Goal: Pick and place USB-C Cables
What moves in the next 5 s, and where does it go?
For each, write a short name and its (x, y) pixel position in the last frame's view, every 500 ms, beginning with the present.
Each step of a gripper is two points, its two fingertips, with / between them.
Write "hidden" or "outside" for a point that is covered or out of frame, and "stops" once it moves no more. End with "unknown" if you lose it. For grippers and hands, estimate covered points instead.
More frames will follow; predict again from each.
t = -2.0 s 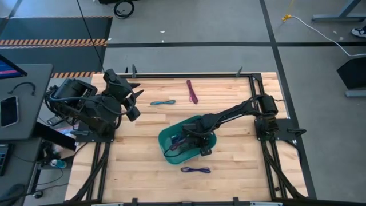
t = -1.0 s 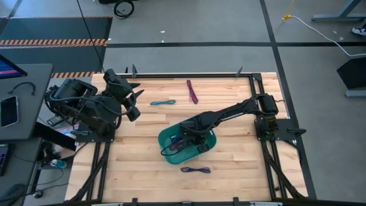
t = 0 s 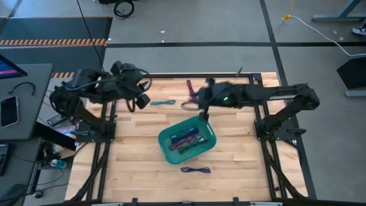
robot's left gripper: (144, 77)/(148, 82) (161, 83)/(164, 87) (167, 87)/(169, 91) (164, 84)/(167, 87) (147, 74)/(150, 78) (139, 75)/(143, 81) (137, 102)/(140, 106) (150, 103)/(152, 109) (164, 99)/(164, 105) (161, 98)/(161, 103) (161, 98)/(161, 105)
robot's right gripper: (189, 99)/(190, 95) (207, 79)/(209, 75) (214, 86)/(215, 81) (227, 79)/(228, 74) (238, 75)/(239, 70) (230, 72)/(232, 67) (223, 72)/(225, 68) (222, 73)/(223, 68) stops

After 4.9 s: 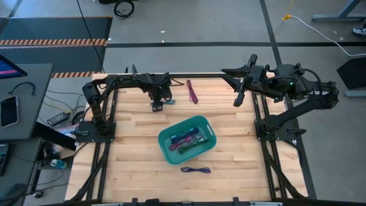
light blue coiled cable: (163, 102) (163, 102) (163, 103) (170, 98) (178, 93) (183, 107) (187, 130) (190, 138) stops
robot's left gripper: (160, 99)/(161, 105) (161, 100)/(162, 107) (161, 104)/(161, 106) (160, 102)/(160, 102) (174, 88)/(174, 88) (183, 110)/(183, 111) (188, 130)/(188, 130) (185, 139)/(185, 139) (186, 143)/(186, 144) (187, 142)/(187, 142) (189, 140)/(189, 140)
robot's right gripper: (220, 74)/(222, 70) (220, 75)/(222, 70) (220, 75)/(222, 71) (220, 75)/(222, 71) (230, 61)/(233, 57) (248, 49)/(252, 45) (246, 53)/(250, 49) (244, 54)/(247, 51) stops

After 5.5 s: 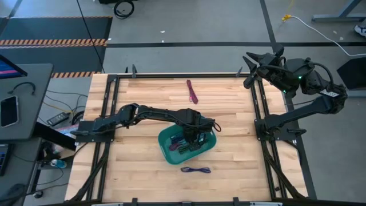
robot's left gripper: (189, 140)/(190, 140) (189, 139)/(190, 141) (189, 138)/(191, 142) (186, 131)/(188, 136) (177, 101)/(180, 106) (162, 77)/(167, 82) (149, 71)/(154, 76) (138, 70)/(142, 76) (132, 68)/(137, 74) stops
robot's right gripper: (243, 57)/(247, 53) (243, 57)/(246, 53) (243, 57)/(246, 53) (243, 57)/(246, 53) (239, 61)/(242, 58) (224, 68)/(227, 65) (199, 78)/(201, 75) (188, 95)/(192, 90) (189, 97)/(194, 92) (193, 95)/(198, 91) (192, 95)/(197, 91)

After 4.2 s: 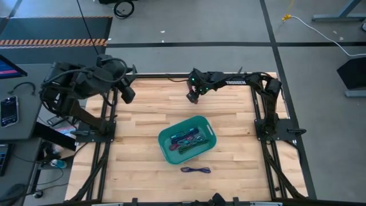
magenta coiled cable: (192, 92) (192, 92) (192, 92) (192, 92) (192, 92) (192, 92) (191, 92) (191, 92) (190, 92) (188, 94) (182, 98)
robot's right gripper: (192, 95)/(197, 91) (192, 95)/(197, 91) (191, 97)/(196, 93) (191, 103)/(196, 100) (189, 103)/(195, 100) (189, 108)/(194, 105) (186, 98)/(191, 94) (192, 98)/(197, 94) (192, 104)/(197, 100) (192, 98)/(192, 98) (182, 88)/(182, 88)

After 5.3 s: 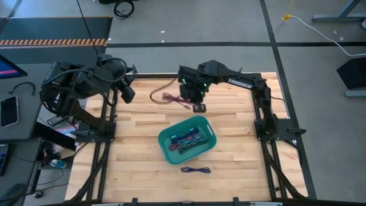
magenta coiled cable: (178, 100) (182, 120) (186, 141) (186, 142) (187, 144) stops
robot's right gripper: (191, 103)/(191, 102) (194, 123)/(193, 123) (200, 137)/(200, 137) (202, 142)/(202, 142) (202, 143)/(201, 140) (198, 137)/(197, 133) (196, 151)/(195, 146) (192, 164)/(193, 158) (201, 177)/(203, 169) (199, 175)/(200, 167) (199, 177)/(200, 169)

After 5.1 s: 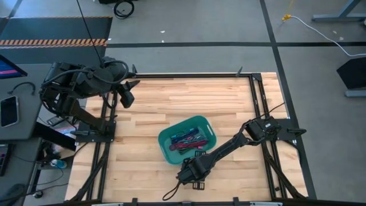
robot's left gripper: (136, 75)/(140, 81) (136, 75)/(140, 81) (136, 75)/(140, 81) (136, 75)/(140, 81) (136, 75)/(140, 81) (136, 75)/(140, 81) (136, 75)/(140, 81) (142, 82)/(145, 88) (161, 96)/(165, 102) (182, 110)/(185, 116) (184, 113)/(187, 121)
robot's right gripper: (199, 177)/(199, 169) (200, 172)/(200, 172) (195, 171)/(196, 170) (186, 140)/(186, 139) (187, 144)/(187, 144) (189, 146)/(189, 146) (190, 146)/(188, 141) (188, 131)/(188, 124) (221, 79)/(225, 72) (251, 67)/(253, 60) (238, 78)/(240, 71)

